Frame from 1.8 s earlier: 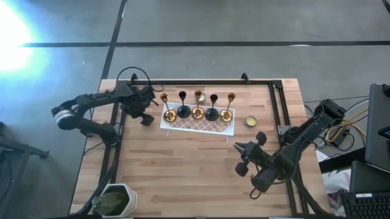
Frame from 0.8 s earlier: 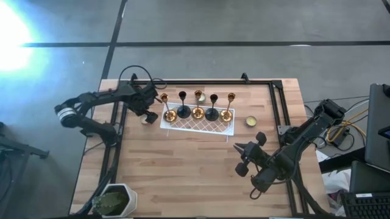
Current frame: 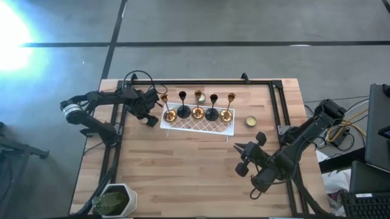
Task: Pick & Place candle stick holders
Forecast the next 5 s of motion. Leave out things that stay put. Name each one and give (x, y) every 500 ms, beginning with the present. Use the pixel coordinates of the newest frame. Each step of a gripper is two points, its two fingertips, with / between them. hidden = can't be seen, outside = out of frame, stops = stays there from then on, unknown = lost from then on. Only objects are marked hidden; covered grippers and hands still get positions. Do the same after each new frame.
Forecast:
white candle in glass jar: (145, 119) (145, 119) (144, 119) hidden hidden hidden hidden (135, 101) (139, 105) (143, 109) hidden
robot's left gripper: (143, 116)/(152, 123) (144, 116)/(151, 122) (143, 116)/(150, 121) (135, 110)/(142, 116) (122, 106)/(131, 113) (128, 102)/(134, 109) (136, 99)/(140, 107) (134, 98)/(139, 106) (138, 100)/(144, 107) (139, 104)/(146, 111) (147, 122)/(155, 131)
robot's right gripper: (234, 146)/(235, 144) (234, 146)/(235, 144) (234, 146)/(235, 144) (234, 146)/(235, 144) (234, 146)/(235, 144) (233, 146)/(234, 145) (254, 140)/(254, 139) (261, 135)/(261, 133) stops

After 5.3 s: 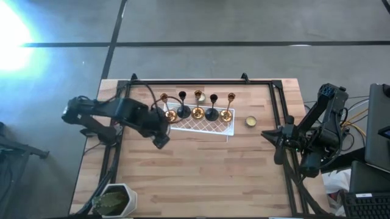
robot's left gripper: (156, 128)/(164, 137) (171, 128)/(179, 138) (180, 128)/(181, 142) (187, 129)/(180, 141) (187, 128)/(178, 138) (189, 131)/(177, 137) (190, 132)/(178, 136) (193, 130)/(181, 134) stops

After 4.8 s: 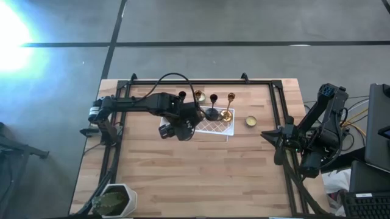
robot's left gripper: (192, 127)/(181, 133) (192, 129)/(180, 133) (188, 126)/(176, 129) (189, 126)/(177, 129) (190, 124)/(178, 126) (191, 123)/(179, 124) (191, 121)/(179, 123) (192, 122)/(180, 123) (193, 121)/(180, 123) stops

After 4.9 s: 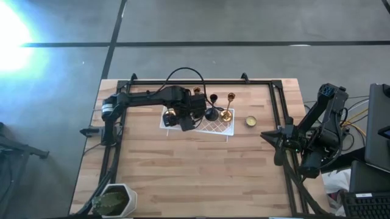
robot's left gripper: (194, 118)/(180, 123) (194, 119)/(180, 124) (195, 119)/(180, 123) (194, 118)/(180, 123) (198, 126)/(183, 130) (208, 139)/(195, 148) (204, 147)/(197, 158) (189, 148)/(182, 161) (169, 144)/(164, 157) (164, 146)/(160, 158) (161, 150)/(156, 161)

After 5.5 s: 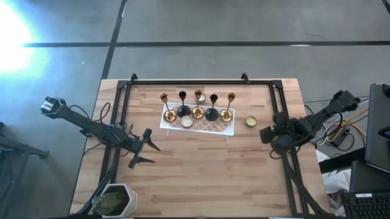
robot's right gripper: (265, 130)/(273, 127) (255, 127)/(265, 122) (253, 128)/(261, 119) (252, 126)/(262, 119) (249, 124)/(259, 118) (247, 122)/(257, 115) (248, 127)/(259, 119) (245, 127)/(255, 118) (244, 129)/(253, 120) (243, 130)/(252, 121) (244, 131)/(251, 125)

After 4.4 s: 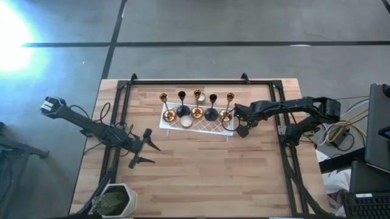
yellow candle in glass jar: hidden hidden hidden hidden (236, 142) (229, 142) (224, 140) stops
robot's left gripper: (161, 151)/(156, 162) (161, 151)/(156, 162) (160, 151)/(156, 162) (160, 151)/(156, 162) (160, 151)/(156, 162) (160, 151)/(156, 162) (160, 151)/(156, 162) (160, 151)/(156, 162) (161, 150)/(156, 161) (160, 127)/(162, 138) (160, 127)/(162, 138)
robot's right gripper: (243, 130)/(252, 121) (244, 130)/(251, 123) (246, 135)/(254, 129) (244, 138)/(252, 132) (239, 144)/(244, 136) (228, 151)/(227, 139) (223, 148)/(221, 134) (224, 147)/(222, 134) stops

